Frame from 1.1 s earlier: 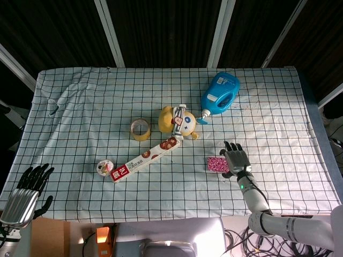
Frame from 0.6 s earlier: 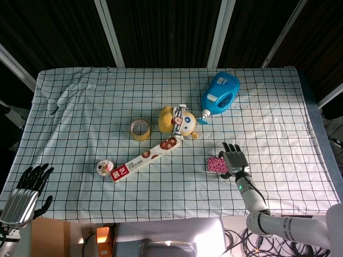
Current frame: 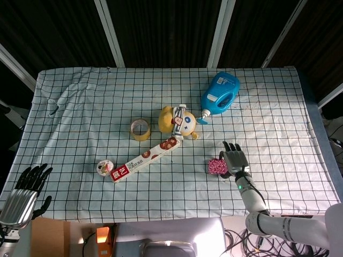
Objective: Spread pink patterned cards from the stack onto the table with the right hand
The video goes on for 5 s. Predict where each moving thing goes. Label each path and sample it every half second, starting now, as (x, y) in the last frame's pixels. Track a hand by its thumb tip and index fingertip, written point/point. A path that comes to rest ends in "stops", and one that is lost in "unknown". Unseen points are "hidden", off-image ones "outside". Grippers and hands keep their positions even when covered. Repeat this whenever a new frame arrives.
pink patterned cards: (220, 167) (212, 171) (206, 185) (203, 189) stops
right robot hand: (221, 175)/(220, 159) (214, 180)/(212, 163) (212, 191)/(207, 171) (213, 192)/(206, 167) (226, 176)/(223, 154) (226, 177)/(223, 157) (227, 176)/(225, 158) (226, 175)/(225, 158) (225, 176)/(224, 159) (225, 176)/(224, 160) (228, 182)/(226, 165)

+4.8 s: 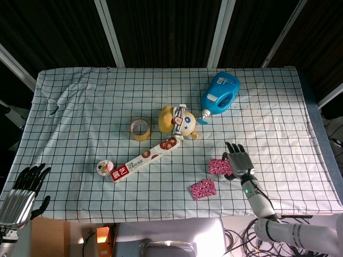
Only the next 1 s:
pink patterned cards: (220, 167) (228, 182) (231, 189)
right robot hand: (225, 176)/(223, 160) (233, 191)/(229, 174) (238, 197)/(232, 177)

